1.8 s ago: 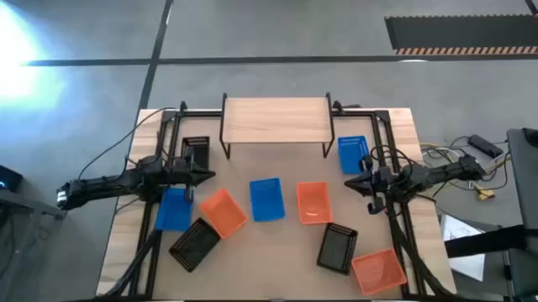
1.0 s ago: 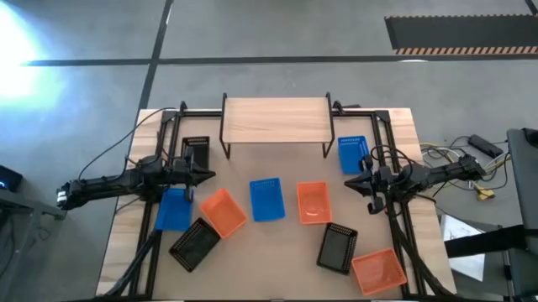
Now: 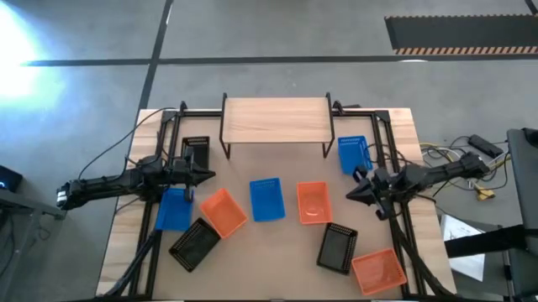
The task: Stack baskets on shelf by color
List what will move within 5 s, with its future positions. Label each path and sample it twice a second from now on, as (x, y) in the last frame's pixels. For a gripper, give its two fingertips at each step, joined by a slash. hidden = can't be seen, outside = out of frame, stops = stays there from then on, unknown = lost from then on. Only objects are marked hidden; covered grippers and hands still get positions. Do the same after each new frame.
orange plastic basket: (314, 202) (314, 202) (314, 202) (314, 202) (314, 202) (305, 181) (301, 153) (313, 113) (316, 117) stops
robot's right gripper: (343, 199)/(343, 199) (319, 206)/(318, 205) (311, 216)/(308, 205) (306, 225)/(306, 215) (307, 224)/(307, 219) (306, 217)/(306, 217) (292, 163)/(292, 163) (305, 129)/(305, 129) (309, 134)/(310, 131) (308, 145)/(311, 135) (309, 222)/(312, 215)

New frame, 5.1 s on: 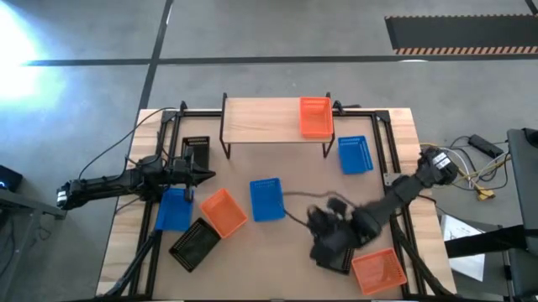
black plastic basket: (337, 248) (337, 248) (337, 249) (326, 239) (285, 187) (276, 126) (278, 115) stops
robot's left gripper: (216, 175)/(216, 175) (216, 175)/(216, 175) (216, 175)/(216, 175) (216, 175)/(216, 175) (216, 175)/(216, 175) (216, 175)/(216, 175) (216, 175)/(216, 175) (216, 175)/(216, 175) (216, 175)/(216, 175) (216, 172)/(216, 172) (187, 168)/(187, 168)
robot's right gripper: (313, 235)/(316, 228) (328, 279)/(333, 269) (333, 277)/(334, 273) (325, 266)/(325, 266) (285, 210)/(285, 210) (278, 136)/(278, 136) (281, 132)/(281, 132) (282, 135)/(283, 129) (282, 155)/(282, 150) (290, 217)/(290, 214) (300, 210)/(301, 208)

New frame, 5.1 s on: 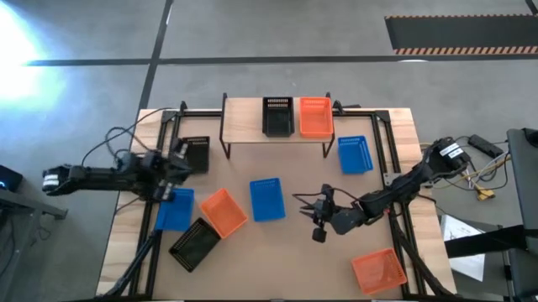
blue plastic basket: (267, 200) (267, 200) (267, 200) (267, 204) (265, 199) (240, 131) (242, 115) stops
robot's left gripper: (198, 169)/(198, 169) (257, 181)/(257, 181) (270, 216)/(269, 223) (275, 222)/(275, 227) (263, 216)/(263, 216) (243, 150)/(243, 150) (244, 133)/(244, 133) (246, 131)/(246, 131) (245, 128)/(246, 132) (236, 123)/(238, 131) (244, 147)/(245, 155)
robot's right gripper: (300, 210)/(301, 208) (302, 212)/(302, 210) (306, 213)/(307, 211) (308, 218)/(309, 216) (309, 218)/(309, 216) (309, 213)/(310, 211) (309, 213)/(310, 211) (309, 213)/(309, 211) (309, 213)/(309, 211) (307, 223)/(308, 221) (307, 232)/(307, 229)

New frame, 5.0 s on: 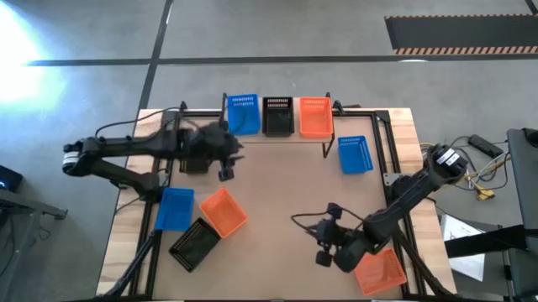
orange plastic basket: (379, 272) (379, 272) (378, 272) (378, 270) (378, 268) (338, 228) (310, 158) (317, 105) (316, 111) (316, 114) (316, 115)
robot's left gripper: (244, 147)/(245, 155) (257, 191)/(257, 199) (266, 201)/(266, 209) stops
robot's right gripper: (307, 232)/(307, 229) (324, 258)/(325, 256) (357, 291)/(363, 287) (356, 279)/(365, 276) (359, 284)/(361, 284) (327, 264)/(327, 264) (309, 174)/(309, 174) (322, 123)/(322, 123) (319, 125)/(319, 125) (320, 130)/(320, 125) (313, 147)/(314, 139)

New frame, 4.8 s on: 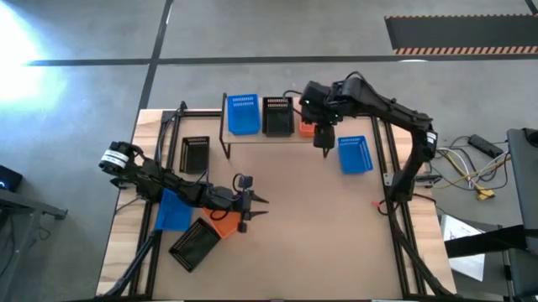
blue plastic basket: (175, 209) (175, 209) (175, 209) (175, 209) (175, 209) (176, 208) (181, 205) (212, 177) (241, 102) (241, 108) (243, 113)
robot's left gripper: (269, 203)/(269, 211) (266, 199)/(266, 207) (241, 208)/(242, 216) (225, 228)/(226, 235) (178, 227)/(178, 235) (181, 223)/(181, 230) (185, 231)/(185, 231) (215, 197)/(215, 197) (245, 122)/(245, 122) (246, 124)/(246, 124) (248, 126)/(248, 129)
robot's right gripper: (317, 129)/(318, 120) (304, 188)/(304, 182) (301, 210)/(301, 207) (302, 211)/(302, 208) (300, 208)/(300, 206) (300, 209)/(300, 206) (301, 211)/(301, 208) stops

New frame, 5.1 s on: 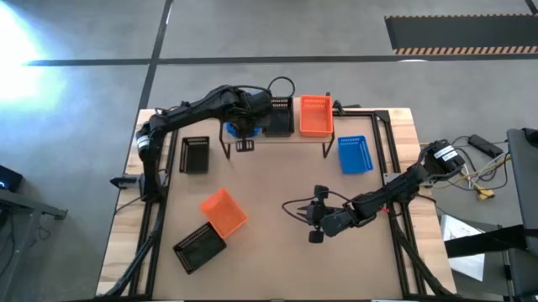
black plastic basket: (199, 248) (199, 248) (199, 248) (199, 248) (199, 248) (203, 245) (219, 216) (244, 170) (268, 124) (275, 111) (274, 114)
robot's left gripper: (248, 125)/(248, 130) (239, 130)/(240, 138) (256, 177)/(257, 185) (234, 188)/(235, 196) (187, 250)/(184, 258) (186, 255)/(183, 263) (194, 271)/(194, 271) (236, 199)/(236, 199) (272, 121)/(272, 121) (272, 129)/(272, 129) (271, 130)/(271, 130)
robot's right gripper: (297, 212)/(298, 210) (303, 216)/(304, 213) (343, 190)/(344, 188) (302, 199)/(303, 194) (290, 212)/(289, 204) (291, 217)/(290, 212) (295, 226)/(295, 222) (306, 232)/(306, 229) (306, 228)/(307, 225) stops

